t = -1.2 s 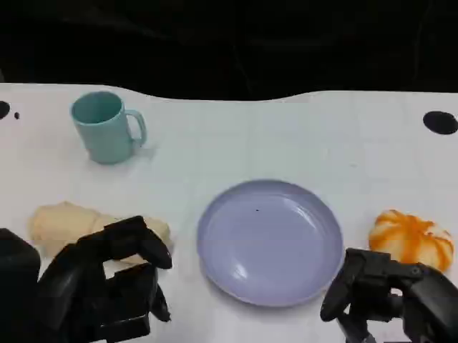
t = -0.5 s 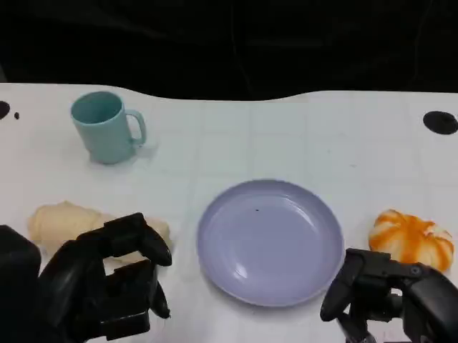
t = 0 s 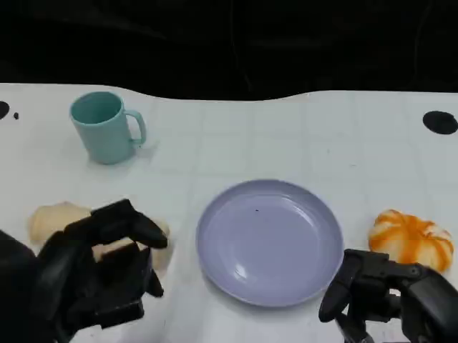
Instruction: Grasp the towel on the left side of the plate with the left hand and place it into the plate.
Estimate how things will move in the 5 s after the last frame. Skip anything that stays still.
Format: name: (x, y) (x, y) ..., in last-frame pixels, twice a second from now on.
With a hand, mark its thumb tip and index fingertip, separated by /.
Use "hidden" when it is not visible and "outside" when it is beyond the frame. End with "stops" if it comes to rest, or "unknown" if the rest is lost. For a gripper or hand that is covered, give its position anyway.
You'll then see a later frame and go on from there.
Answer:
rolled beige towel: (99, 235) (99, 235) (99, 235) (99, 235) (101, 235) (92, 241) (116, 202) (167, 208) (223, 229) (278, 250) (292, 254)
left black robot hand: (161, 294)/(165, 244) (159, 249)/(159, 183) (144, 253)/(147, 167) (123, 260)/(140, 190) (125, 260)/(136, 212) (116, 259)/(128, 220) (134, 226)/(139, 172) (174, 228)/(187, 164) (216, 241)/(242, 170) (258, 253)/(297, 175) (258, 249)/(290, 158)

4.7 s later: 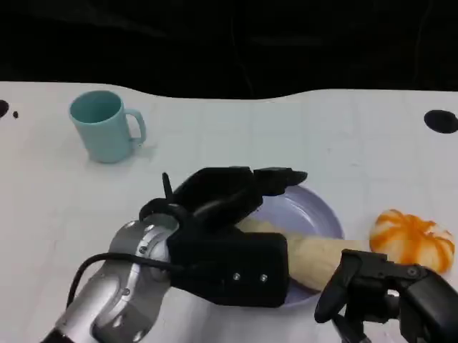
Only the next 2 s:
left black robot hand: (264, 256)/(306, 175) (253, 244)/(279, 147) (227, 247)/(238, 156) (202, 289)/(201, 213) (177, 332)/(164, 270)

